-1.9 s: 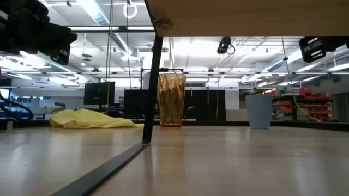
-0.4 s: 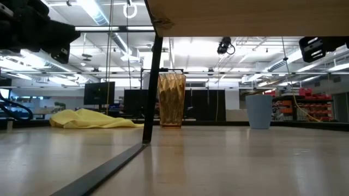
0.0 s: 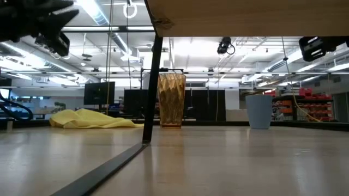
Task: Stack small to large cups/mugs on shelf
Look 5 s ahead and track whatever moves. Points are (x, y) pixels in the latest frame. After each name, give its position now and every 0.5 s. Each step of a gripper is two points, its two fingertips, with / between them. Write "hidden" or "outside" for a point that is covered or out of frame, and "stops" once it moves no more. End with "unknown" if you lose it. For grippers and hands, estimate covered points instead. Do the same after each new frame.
robot's left gripper: (78, 12)/(73, 5) outside outside outside outside outside (118, 27)/(121, 25) (151, 51)/(154, 48) (157, 75)/(162, 72) (159, 85)/(165, 82) (163, 85)/(165, 84)
robot's right gripper: (345, 2)/(327, 13) outside outside outside outside outside outside outside outside stops

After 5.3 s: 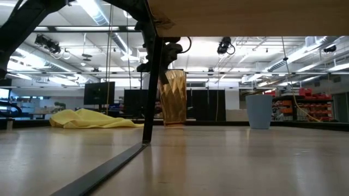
amber faceted tumbler: (173, 97) (172, 74) (185, 66) (197, 75) (197, 84) (196, 87) (215, 78) (225, 83) (230, 87) (233, 87) (237, 89)
robot's left gripper: (165, 84)/(165, 84) (166, 54)/(166, 54) (181, 37)/(181, 37) (189, 55)/(189, 55) (187, 65)/(187, 65) (186, 67)/(186, 66) (199, 62)/(200, 62) (208, 71)/(208, 70) (212, 69)/(213, 68) (212, 70)/(215, 66) (222, 47)/(227, 40)

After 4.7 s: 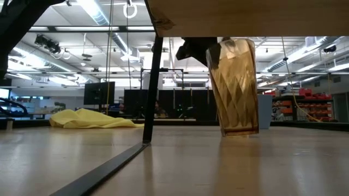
amber faceted tumbler: (234, 88) (238, 89) (238, 89) (238, 89) (238, 89) (238, 89) (238, 89) (239, 89) (244, 72) hidden hidden
robot's left gripper: (212, 69)/(216, 65) (211, 42)/(216, 34) (161, 25)/(163, 18) (147, 8)/(149, 3) (91, 43)/(93, 42) (76, 64)/(79, 63) (77, 68)/(80, 67) (79, 68)/(82, 67) (82, 68)/(84, 66) (88, 67)/(90, 65) (89, 66)/(91, 65)
robot's right gripper: outside outside outside outside (265, 4)/(268, 12) (253, 44)/(257, 49) (248, 57)/(252, 61) (245, 70)/(249, 73) (244, 73)/(244, 73) outside outside

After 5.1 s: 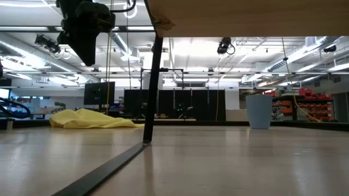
robot's left gripper: (89, 66)/(91, 65) (90, 66)/(92, 65) (92, 65)/(94, 64) (92, 65)/(94, 64) (94, 65)/(95, 64) (94, 65)/(96, 64) (94, 65)/(96, 64) (95, 65)/(97, 63) (97, 64)/(99, 63) stops

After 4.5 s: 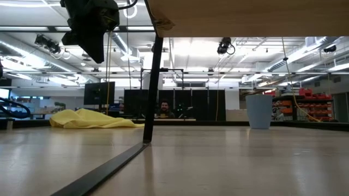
robot's left gripper: (99, 63)/(100, 62) (99, 63)/(100, 62) (99, 64)/(100, 62) (97, 63)/(98, 62) (37, 40)/(38, 38) outside outside outside outside outside outside

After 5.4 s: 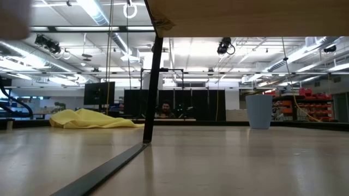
lavender plastic cup: (9, 5) (132, 8) (181, 48) (188, 73) (192, 93) (193, 101) (200, 101) (204, 101) (209, 100) (213, 99) (214, 99)
robot's left gripper: outside outside (173, 45)/(173, 45) (182, 76)/(182, 76) (184, 79)/(184, 79) (187, 87)/(187, 87) (193, 88)/(194, 88) (195, 86)/(198, 83) (202, 78)/(207, 73) (208, 75)/(212, 68) (201, 64)/(207, 56)

